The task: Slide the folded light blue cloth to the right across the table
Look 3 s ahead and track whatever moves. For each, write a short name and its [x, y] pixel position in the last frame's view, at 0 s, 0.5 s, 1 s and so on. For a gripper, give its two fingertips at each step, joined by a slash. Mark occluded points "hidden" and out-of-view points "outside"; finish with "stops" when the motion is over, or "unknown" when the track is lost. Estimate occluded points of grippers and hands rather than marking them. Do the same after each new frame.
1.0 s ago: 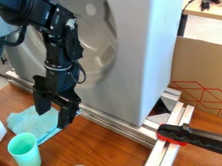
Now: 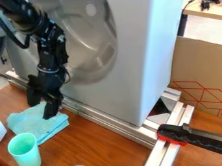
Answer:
folded light blue cloth: [38, 122] [38, 122] [38, 122] [51, 126] [64, 130] [76, 137] [90, 144]
black robot gripper: [34, 105]/[49, 118] [22, 105]/[34, 118] [20, 110]/[32, 123] [33, 116]/[46, 127] [45, 121]/[60, 132] [57, 129]/[74, 139] [69, 136]/[87, 146]

